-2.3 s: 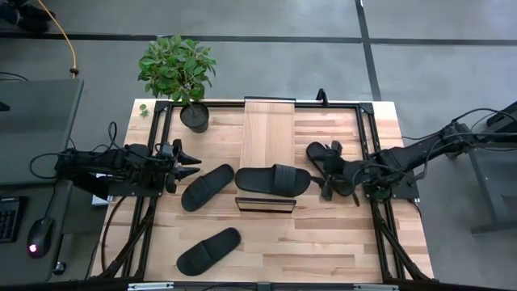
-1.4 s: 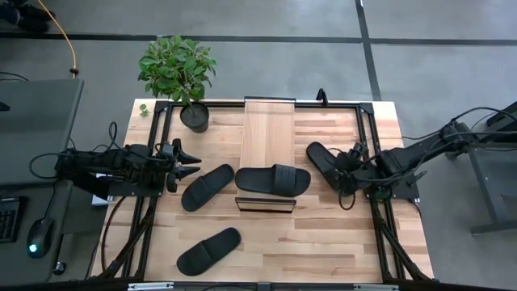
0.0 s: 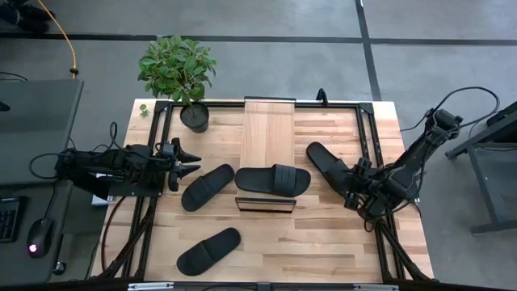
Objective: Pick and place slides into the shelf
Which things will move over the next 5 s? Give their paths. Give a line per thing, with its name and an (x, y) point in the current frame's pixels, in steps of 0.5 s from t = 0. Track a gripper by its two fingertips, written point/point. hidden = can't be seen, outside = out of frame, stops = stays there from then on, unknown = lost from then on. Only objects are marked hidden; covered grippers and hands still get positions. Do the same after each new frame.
robot's right gripper: (336, 186)/(341, 172) (336, 188)/(341, 174) (338, 189)/(342, 175) (339, 191)/(343, 178) (341, 186)/(344, 176) (340, 186)/(343, 177) (342, 187)/(345, 177) (341, 182)/(344, 173) (340, 180)/(344, 172) (343, 179)/(343, 179) (342, 176)/(342, 176)

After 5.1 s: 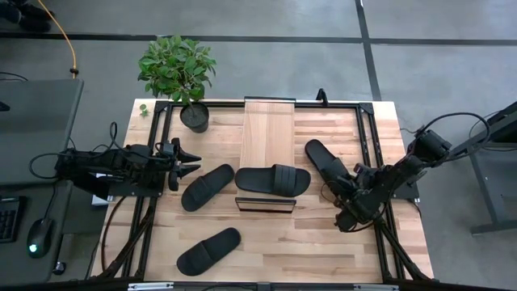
black slide sandal: (328, 167) (328, 167) (328, 167) (328, 166) (327, 165) (327, 164) (326, 162) (325, 160) (325, 156) (327, 147) (324, 138)
robot's right gripper: (343, 175)/(343, 175) (341, 184)/(343, 180) (336, 183)/(340, 172) (336, 183)/(339, 172) (336, 177)/(341, 167) (335, 174)/(338, 169) (336, 173)/(336, 173) (344, 164)/(344, 164) (343, 160)/(343, 160) (345, 149)/(345, 149) (340, 140)/(340, 140)

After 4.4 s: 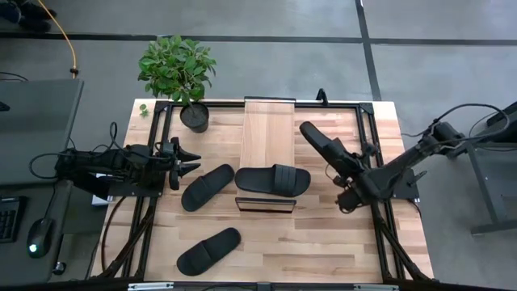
black slide sandal: (327, 149) (324, 140) (298, 151) (275, 172) (252, 182) (249, 183) (249, 185) (249, 189) (248, 190) stops
robot's left gripper: (201, 158)/(202, 164) (201, 160)/(201, 167) (200, 156)/(200, 164) (196, 163)/(194, 175) (201, 163)/(197, 180) (214, 167)/(209, 183) (221, 183)/(215, 199) (222, 182)/(217, 197) stops
robot's right gripper: (344, 151)/(344, 151) (343, 143)/(343, 143) (320, 149)/(320, 149) (297, 169)/(297, 169) (276, 180)/(276, 180) (273, 179)/(273, 179) (273, 183)/(273, 183) (274, 186)/(274, 186) (270, 187)/(270, 187) (265, 184)/(265, 184) (264, 184)/(264, 184)

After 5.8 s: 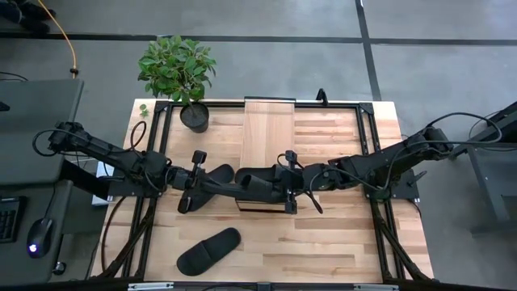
black slide sandal: (244, 188) (244, 186) (245, 179) (245, 171) (246, 159) (247, 148) (252, 141) (261, 143) (264, 146) (265, 143) (267, 141)
robot's left gripper: (221, 185)/(220, 191) (223, 182)/(221, 188) (223, 179)/(222, 184) (223, 168)/(223, 173) (222, 162)/(223, 166) (227, 148)/(227, 151) (229, 147)/(229, 150) (243, 147)/(243, 150) (246, 148)/(246, 152) (246, 147)/(246, 151) (251, 146)/(251, 150)
robot's right gripper: (264, 184)/(264, 184) (264, 189)/(264, 179) (271, 185)/(272, 172) (276, 168)/(278, 155) (287, 159)/(290, 147) (287, 160)/(290, 147) (287, 160)/(290, 147) (287, 161)/(290, 148) (287, 161)/(290, 148) (282, 165)/(286, 152) (278, 167)/(280, 154)

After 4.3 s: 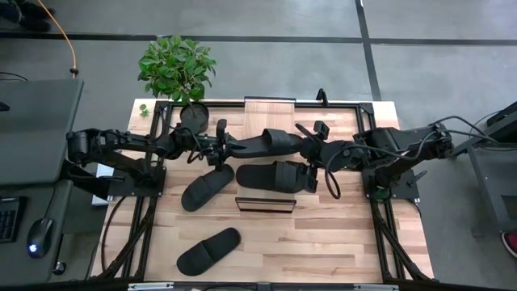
robot's left gripper: (246, 147)/(246, 151) (249, 144)/(249, 147) (251, 148)/(250, 151) (251, 152)/(250, 155) (251, 146)/(250, 150) (251, 138)/(249, 150) (250, 132)/(248, 149) (244, 130)/(243, 146) (235, 135)/(233, 150) (227, 131)/(228, 148) (227, 145)/(227, 163)
robot's right gripper: (286, 162)/(289, 149) (278, 167)/(280, 154) (278, 168)/(280, 155) (278, 167)/(280, 154) (278, 167)/(280, 154) (278, 162)/(282, 150) (281, 147)/(285, 135) (282, 140)/(287, 129) (283, 135)/(288, 124) (280, 116)/(286, 107) (277, 115)/(282, 106)

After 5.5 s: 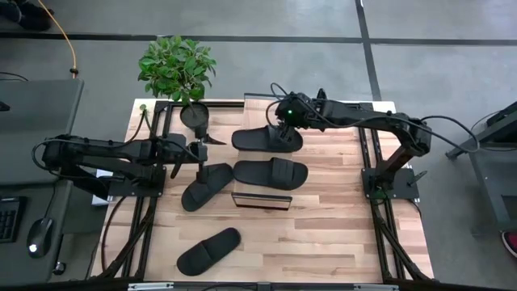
black slide sandal: (267, 140) (268, 141) (268, 141) (268, 143) (267, 152) (267, 154) (267, 154) (267, 154) (265, 159) stops
black slide sandal: (271, 173) (271, 173) (271, 173) (270, 175) (268, 185) (268, 186) (268, 186) (268, 186) (266, 192) (266, 195) (266, 199)
wooden shelf with black frame: (266, 151) (266, 151) (266, 151) (265, 153) (264, 160) (264, 162) (264, 162) (264, 162) (263, 166) (263, 168) (263, 171)
robot's right gripper: (278, 124)/(282, 115) (282, 124)/(287, 116) (277, 120)/(283, 111) (276, 129)/(280, 120) (275, 141)/(279, 132) (274, 145)/(277, 135) (277, 170)/(278, 160) (276, 168)/(278, 158) (276, 181)/(277, 170) (276, 189)/(276, 178) (278, 178)/(280, 168)

